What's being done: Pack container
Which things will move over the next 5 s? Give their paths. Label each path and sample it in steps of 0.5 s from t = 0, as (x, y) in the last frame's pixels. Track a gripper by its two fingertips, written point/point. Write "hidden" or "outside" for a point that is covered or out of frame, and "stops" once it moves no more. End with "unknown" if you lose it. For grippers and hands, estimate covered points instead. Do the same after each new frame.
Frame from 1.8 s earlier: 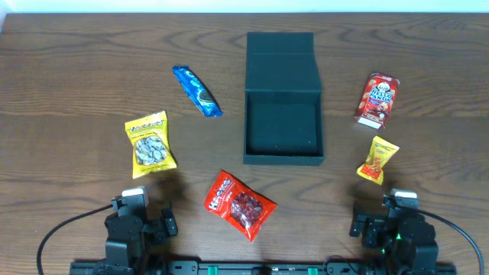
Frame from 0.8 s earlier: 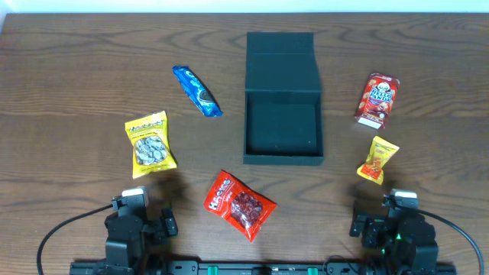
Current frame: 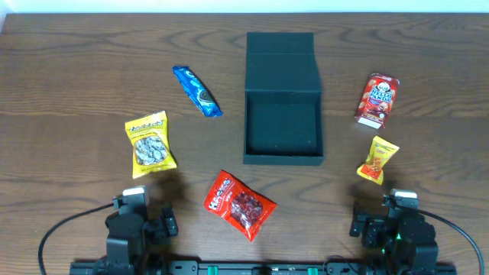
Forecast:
robot's left gripper: (131, 207)/(169, 202) (147, 168)/(185, 166) (174, 130)/(212, 124) (172, 121)/(210, 113) (147, 145)/(183, 136) (133, 147)/(167, 137) (136, 154)/(169, 144) (136, 157)/(170, 147) (140, 156)/(166, 149) (146, 156)/(168, 149) (153, 154)/(167, 150)

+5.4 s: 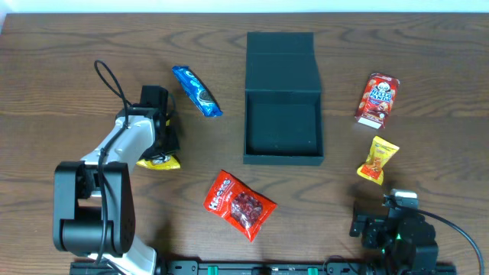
yellow Hacks candy bag: (155, 142) (173, 139) (207, 132) (257, 108) (260, 111) (263, 114) (265, 117) (262, 118) stops
robot's left gripper: (156, 152)/(166, 150) (170, 147)/(176, 146) (206, 136)/(211, 136) (256, 116)/(262, 117) (261, 126)/(266, 126) (262, 128)/(267, 128) (259, 126)/(264, 125) (251, 130)/(267, 128) (238, 120)/(270, 116) (214, 166)/(254, 159) (234, 203)/(264, 182)

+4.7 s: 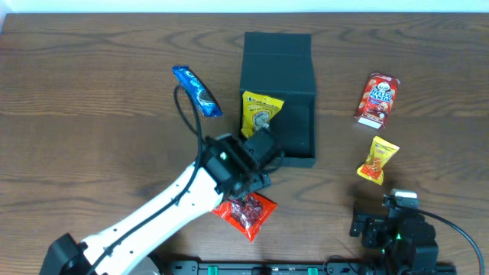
red Hacks candy bag: (239, 205) (239, 205) (239, 205) (240, 207) (240, 207) (241, 207) (241, 206) (242, 206) (243, 206) (246, 198) (271, 155)
robot's left gripper: (219, 193)/(255, 178) (234, 204)/(262, 181) (231, 215)/(257, 191) (228, 218)/(252, 195) (233, 214)/(250, 198) (235, 212)/(248, 200) (239, 210)/(247, 202) (240, 209)/(247, 202) (241, 208)/(247, 203) (233, 205)/(238, 201) (260, 151)/(266, 150)

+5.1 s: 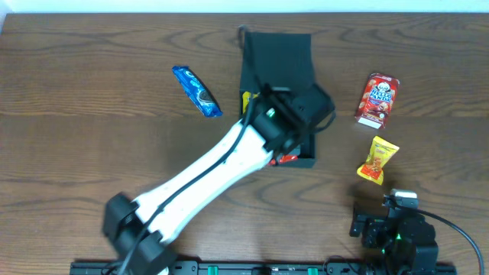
red Hacks candy bag: (281, 140) (293, 126) (295, 128) (294, 129) stops
robot's left gripper: (267, 139)/(272, 139) (286, 125)/(290, 126) (293, 128)/(296, 129) (290, 133)/(299, 136) (286, 118)/(312, 126) (264, 104)/(298, 117) (246, 94)/(284, 107) (220, 106)/(260, 114) (186, 101)/(221, 88) (193, 116)/(221, 98) (187, 114)/(213, 94)

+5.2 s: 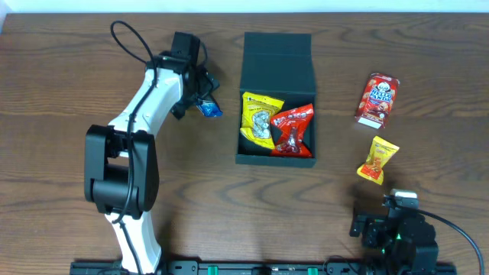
blue Oreo packet: (197, 92) (197, 92) (197, 92) (197, 92) (197, 93) (199, 94) (201, 95) (202, 98) (232, 97) (252, 101) (251, 107)
robot's left gripper: (183, 109)/(208, 88) (186, 107)/(210, 88) (186, 112)/(211, 93) (190, 109)/(207, 96) (193, 108)/(206, 98) (197, 107)/(207, 100) (199, 109)/(208, 103) (199, 111)/(209, 105) (211, 96)/(223, 93) (257, 122)/(269, 124) (243, 128)/(255, 129)

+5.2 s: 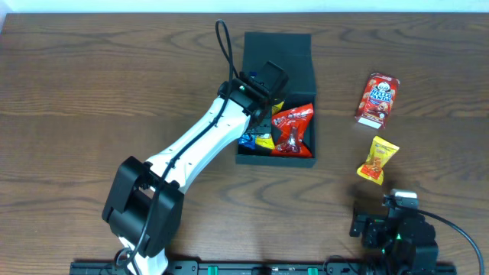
blue Oreo packet: (250, 110) (249, 121) (249, 121) (248, 122) stops
robot's left gripper: (242, 124)/(254, 124) (243, 133)/(255, 132) (242, 135)/(254, 134) (239, 136)/(255, 135) (233, 132)/(260, 131) (201, 99)/(237, 96) (188, 100)/(221, 98) (198, 99)/(231, 97) (197, 101)/(230, 101) (211, 94)/(246, 97) (269, 121)/(299, 134)

